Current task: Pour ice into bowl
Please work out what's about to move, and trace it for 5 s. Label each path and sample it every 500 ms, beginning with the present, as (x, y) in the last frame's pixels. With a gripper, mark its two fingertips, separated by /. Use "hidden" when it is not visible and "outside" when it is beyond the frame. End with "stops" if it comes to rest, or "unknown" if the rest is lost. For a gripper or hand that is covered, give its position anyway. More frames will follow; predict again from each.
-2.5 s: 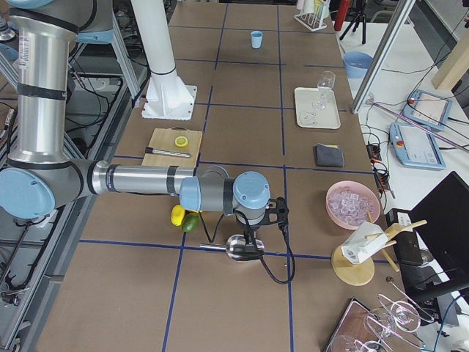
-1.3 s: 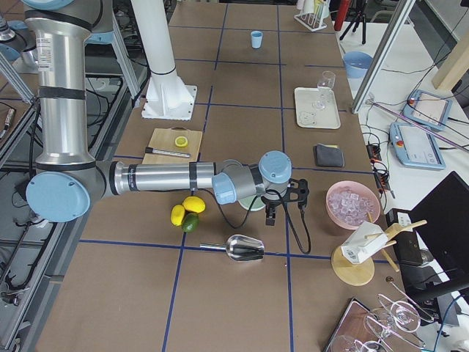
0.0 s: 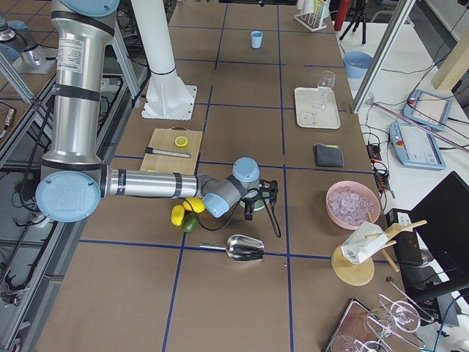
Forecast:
pale green bowl: (252, 199) (253, 198) (256, 182) (258, 157) (258, 121) (259, 86) (259, 74) (258, 73) (257, 75) stops
robot's left gripper: (265, 1)/(262, 8) (264, 1)/(261, 8) (263, 4)/(260, 11) (253, 16)/(251, 22) (246, 22)/(245, 28) (247, 31)/(246, 38) (253, 33)/(253, 40) (256, 39)/(256, 47) (258, 38)/(258, 46) (261, 39)/(261, 45) (268, 32)/(267, 38)
robot's right gripper: (252, 197)/(250, 216) (251, 205)/(251, 211) (253, 196)/(252, 197) (262, 156)/(262, 157) (264, 109)/(264, 110) (256, 85)/(255, 86) (252, 80)/(251, 80) (252, 81)/(251, 82) (252, 83)/(251, 84) stops

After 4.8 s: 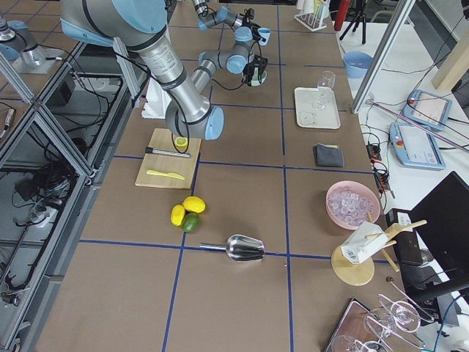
light blue cup: (263, 37) (265, 33) (268, 30) (266, 33) (262, 43) stops
robot's left gripper: (264, 36)/(264, 42) (270, 28)/(269, 34) (271, 27)/(269, 34) (272, 28)/(270, 36) (266, 39)/(264, 49) (262, 41)/(260, 53) stops
robot's right gripper: (250, 85)/(249, 85) (251, 85)/(251, 86) (256, 75)/(252, 85) (256, 77)/(250, 91) (254, 88)/(248, 102) stops

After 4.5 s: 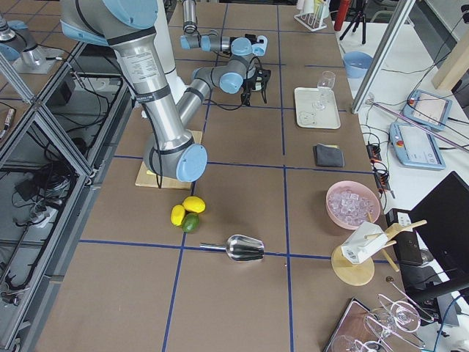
light blue cup: (259, 45) (259, 45) (259, 45) (258, 45) (256, 41) (254, 33) (254, 30) (254, 26) (255, 26) (256, 33) (258, 38)
robot's left gripper: (263, 43)/(261, 50) (263, 43)/(261, 50) (263, 40)/(262, 49) (262, 44)/(260, 53) (261, 39)/(257, 47) (260, 30)/(255, 40) (259, 25)/(254, 35) (257, 22)/(254, 32) (257, 26)/(255, 33) (258, 32)/(258, 39) (260, 37)/(260, 43)
robot's right gripper: (253, 90)/(248, 105) (253, 90)/(248, 105) (253, 90)/(248, 105) (253, 89)/(248, 104) (253, 89)/(247, 103) (252, 89)/(246, 103) (251, 89)/(245, 103) (249, 88)/(244, 102) (249, 87)/(244, 101) (251, 83)/(245, 97) (252, 80)/(247, 93)

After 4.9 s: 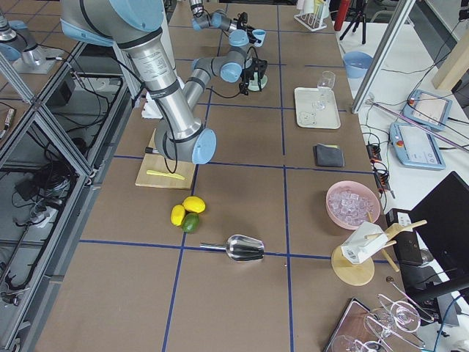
pale green bowl: (256, 81) (256, 81) (256, 81) (256, 81) (256, 81) (256, 81) (256, 81) (258, 81) (259, 80) (261, 80) (259, 105)
robot's left gripper: (260, 37)/(260, 43) (260, 37)/(260, 44) (259, 36)/(259, 44) (259, 32)/(259, 41) (261, 22)/(262, 31) (268, 12)/(267, 22) (272, 8)/(270, 19) (274, 4)/(271, 16) (276, 2)/(271, 14) (273, 1)/(267, 12) outside
robot's right gripper: (252, 80)/(247, 94) (254, 78)/(248, 92) (254, 78)/(248, 91) (253, 78)/(248, 91) (256, 78)/(251, 91) (256, 79)/(251, 92) (253, 84)/(249, 94) (251, 88)/(251, 89) (254, 81)/(254, 82) (257, 88)/(257, 89) (257, 115)/(257, 115)

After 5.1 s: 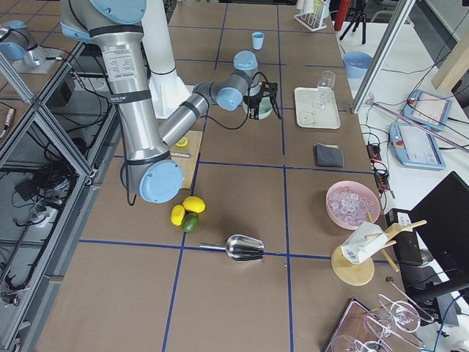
pale green bowl: (259, 108) (254, 136) (250, 165) (246, 193) (245, 196) hidden hidden hidden hidden hidden hidden
robot's right gripper: (257, 119)/(257, 120) (251, 164)/(251, 165) (246, 195)/(246, 196) (247, 202)/(246, 213) (248, 206)/(250, 227) (247, 211)/(252, 235) (242, 213)/(245, 239) (242, 217)/(243, 244) stops

